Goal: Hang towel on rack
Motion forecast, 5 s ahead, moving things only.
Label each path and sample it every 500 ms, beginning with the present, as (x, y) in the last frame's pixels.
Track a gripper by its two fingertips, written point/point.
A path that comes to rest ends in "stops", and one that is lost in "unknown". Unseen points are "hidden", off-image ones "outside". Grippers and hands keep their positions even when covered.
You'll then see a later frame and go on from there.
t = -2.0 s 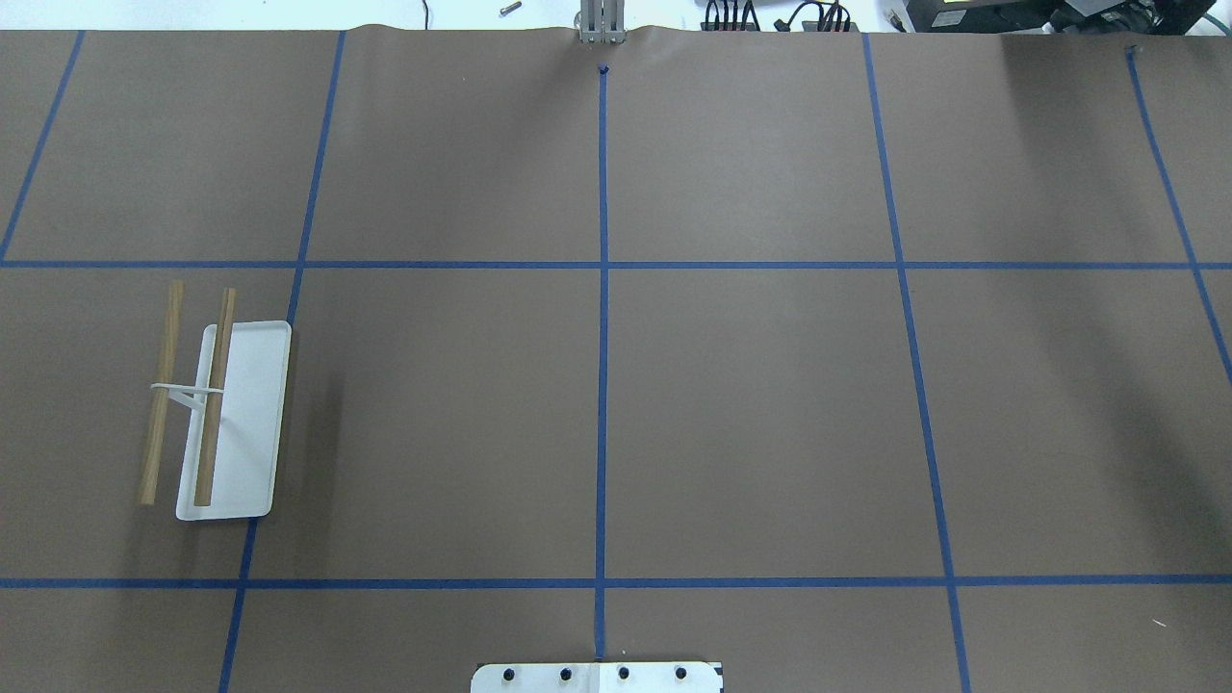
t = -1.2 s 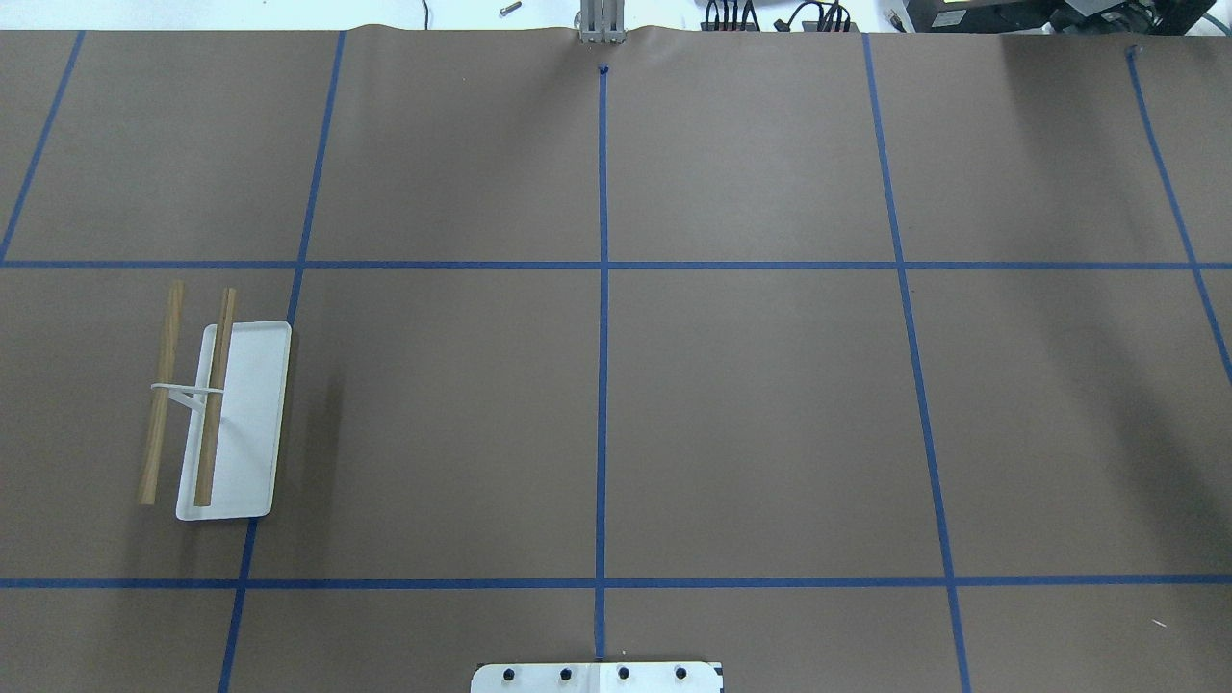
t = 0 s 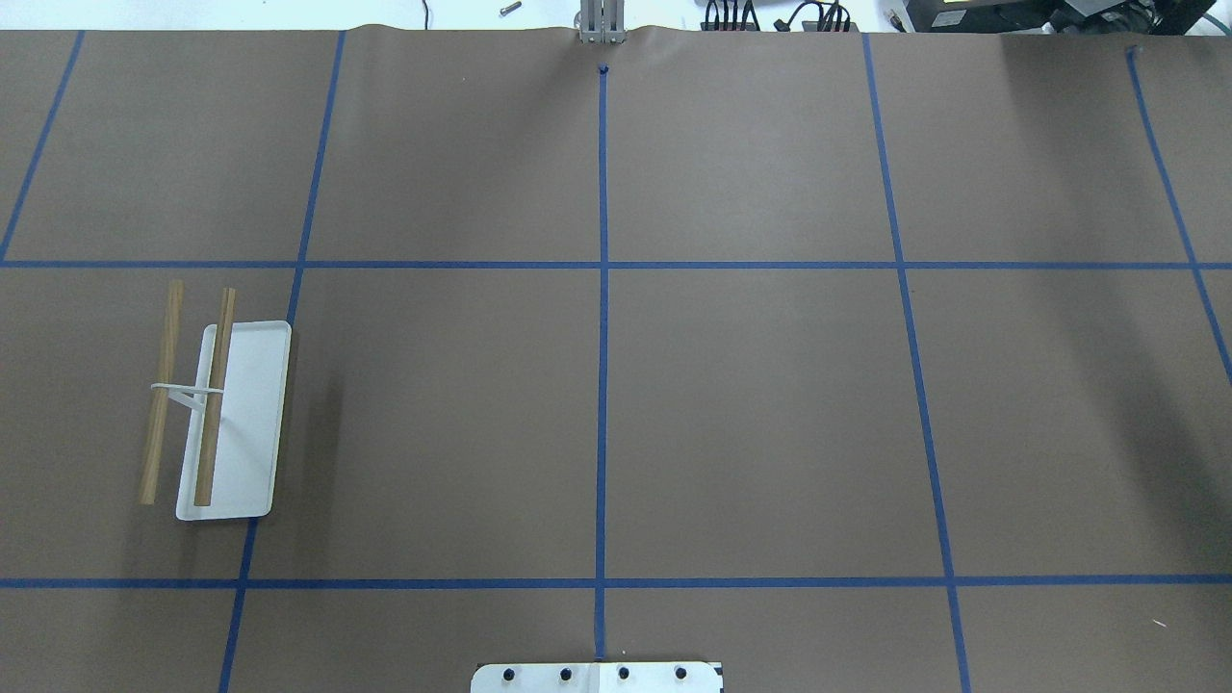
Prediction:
robot's left gripper: outside outside outside outside outside outside outside outside outside outside outside/(29, 206)
robot's right gripper: outside outside outside outside outside outside outside outside outside outside (1217, 194)/(1219, 194)

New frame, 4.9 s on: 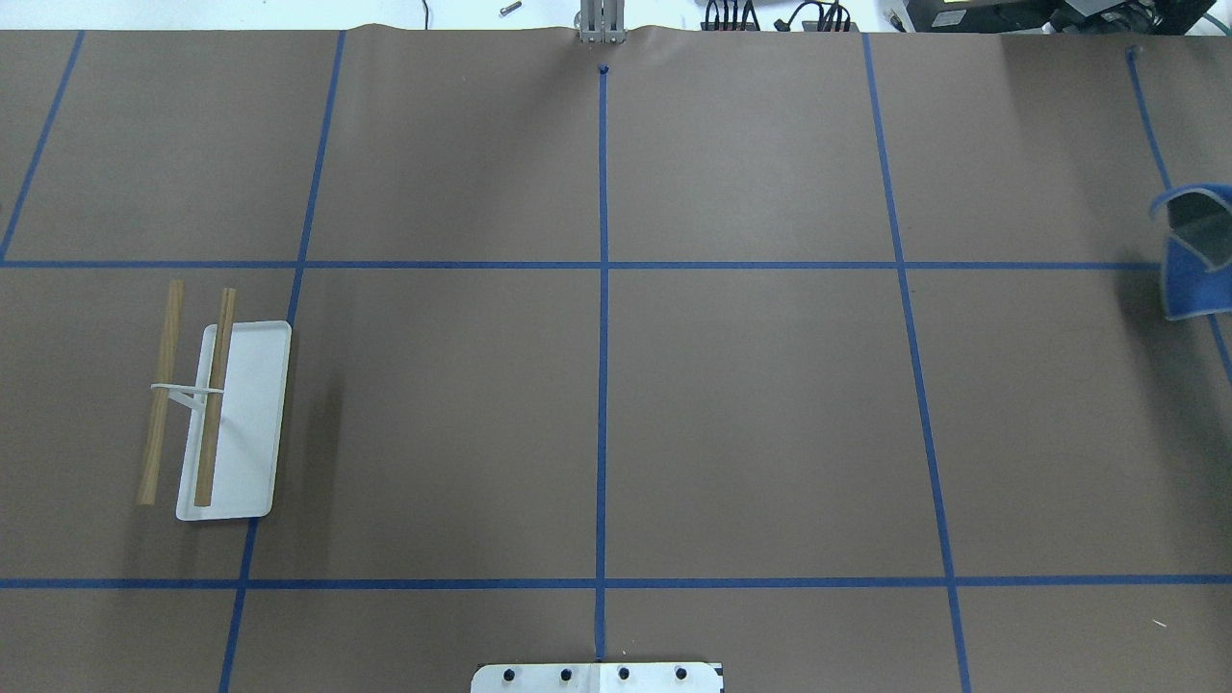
blue towel: (1201, 252) (1006, 166) (838, 143) (702, 115) (606, 93) (581, 102) (569, 102) (558, 108) (562, 113) (556, 132) (518, 204)
robot's left gripper: outside/(1, 217) (129, 194)/(193, 152) (300, 196)/(360, 133) (421, 214)/(453, 130) (484, 209)/(491, 119) (501, 210)/(502, 120) (513, 220)/(515, 131) (519, 222)/(521, 132) (530, 206)/(530, 142) (533, 184)/(533, 164) (529, 176)/(529, 174)
robot's right gripper: outside (1035, 114)/(1036, 115) (849, 68)/(850, 70) (692, 31)/(692, 33) (591, 0)/(591, 3) (557, 13)/(557, 15) (543, 11)/(543, 13) (530, 9)/(530, 12) (528, 9)/(528, 12) (542, 12)/(542, 14) (573, 7)/(575, 45)

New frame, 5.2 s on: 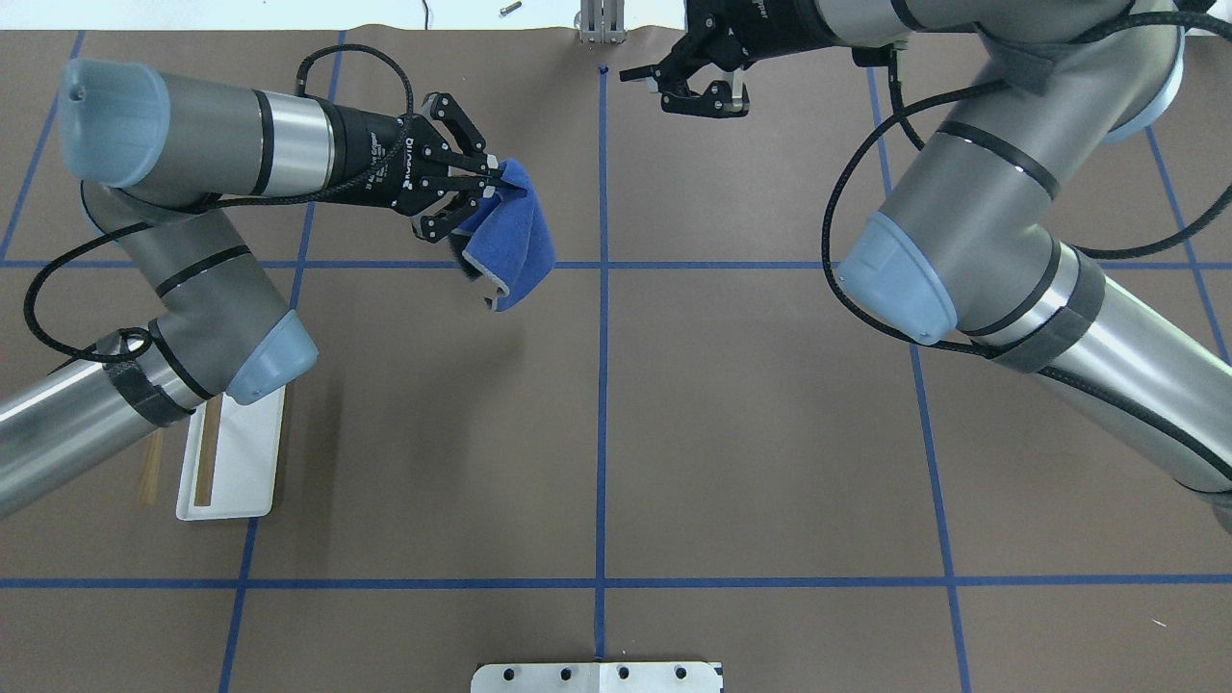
blue towel: (502, 235) (477, 237) (400, 252) (313, 268) (313, 317) (255, 361) (199, 374) (182, 372) (175, 375) (169, 376) (179, 382)
robot's left gripper: (513, 180)/(513, 178) (447, 189)/(448, 188) (361, 196)/(362, 196) (289, 205)/(290, 206) (288, 251)/(289, 251) (179, 311)/(179, 311) (116, 318)/(116, 317) (91, 320)/(92, 319) (82, 330)/(82, 329) (70, 342)/(70, 340) (57, 360)/(66, 337)
robot's right gripper: outside/(628, 73) outside/(697, 101) (707, 5)/(730, 115) (726, 19)/(756, 122) (733, 26)/(765, 126) (734, 39)/(767, 136) stops

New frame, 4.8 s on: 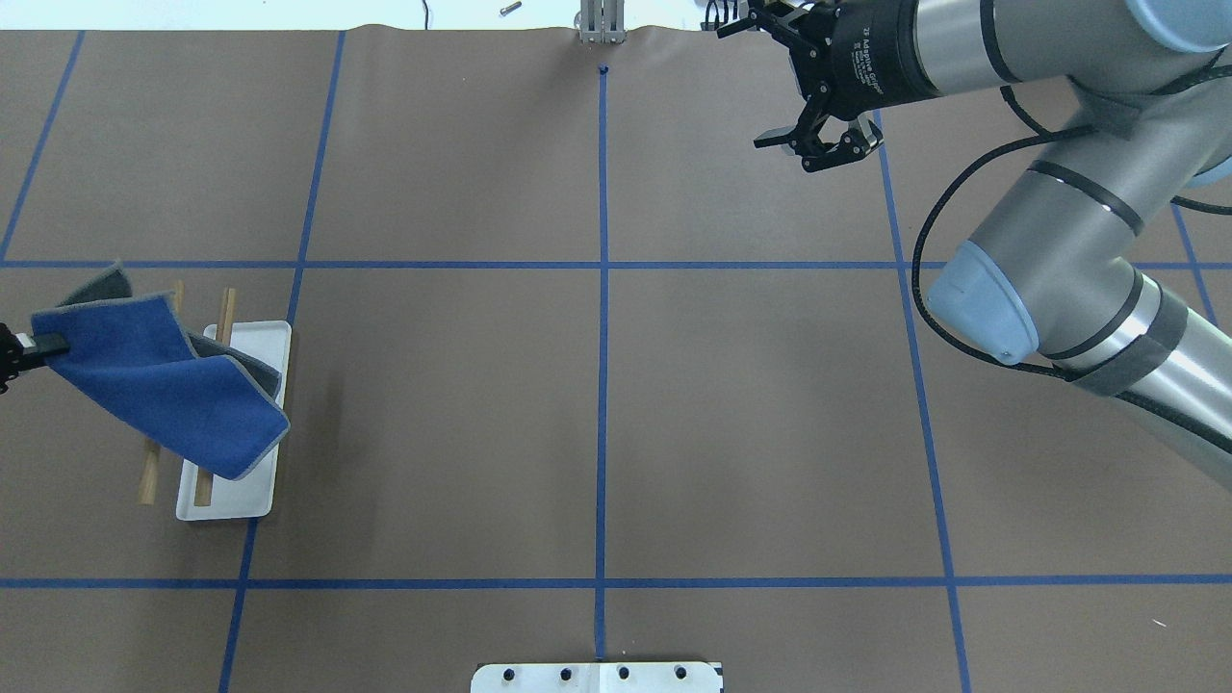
blue towel: (166, 377) (195, 389) stops
robot's left gripper: (64, 350)/(67, 341) (40, 377)/(58, 333) (13, 365)/(41, 323) outside/(21, 279) outside/(21, 263) outside outside outside outside outside outside
robot's right gripper: (726, 38)/(760, 136) (728, 40)/(762, 138) (788, 44)/(826, 132) (921, 92)/(979, 143) (1049, 190)/(1122, 200) (1156, 250)/(1230, 243) outside outside outside outside outside

